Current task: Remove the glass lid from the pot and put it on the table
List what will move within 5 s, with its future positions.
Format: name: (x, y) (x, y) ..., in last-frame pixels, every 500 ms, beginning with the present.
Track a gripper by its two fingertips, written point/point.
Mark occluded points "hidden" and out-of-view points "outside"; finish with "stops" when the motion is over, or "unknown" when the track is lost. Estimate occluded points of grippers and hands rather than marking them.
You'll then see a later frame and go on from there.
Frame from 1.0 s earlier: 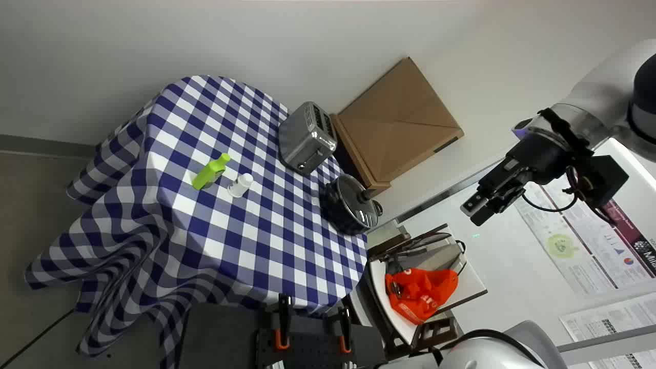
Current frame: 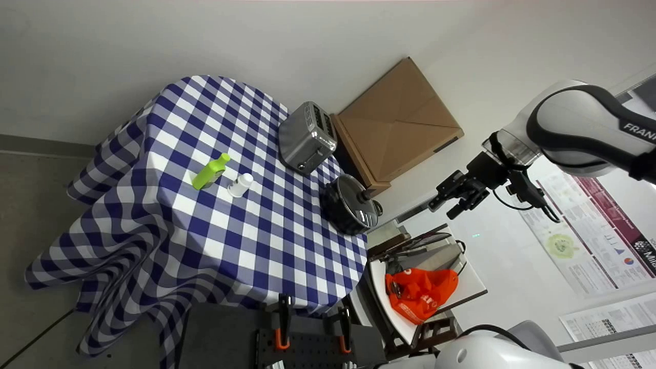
gripper: (449, 217)/(431, 210) (442, 205)/(424, 195) (433, 197)/(414, 183) (413, 196)/(395, 182) (401, 192)/(384, 178) (385, 194)/(370, 179) (377, 198)/(362, 184) (371, 201)/(360, 191) (370, 201)/(362, 194) (371, 194)/(363, 185) (378, 187)/(370, 178)

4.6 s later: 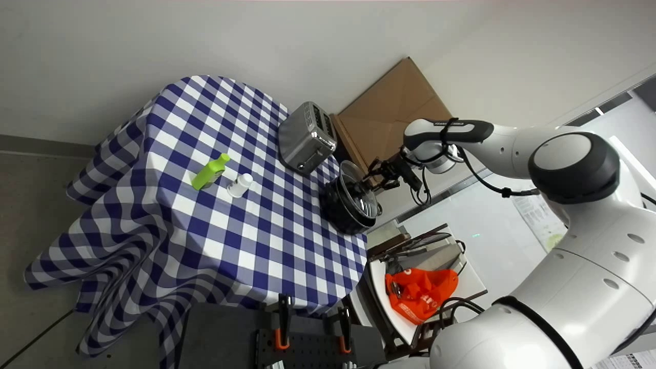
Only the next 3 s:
glass lid with black knob: (359, 190) (346, 206) (332, 222) (321, 237) (316, 249) stops
gripper: (372, 190)/(365, 182) (376, 189)/(367, 180) (347, 213)/(336, 204) (337, 232)/(326, 227) (332, 248)/(320, 244) (333, 246)/(314, 240) (334, 219)/(316, 203)

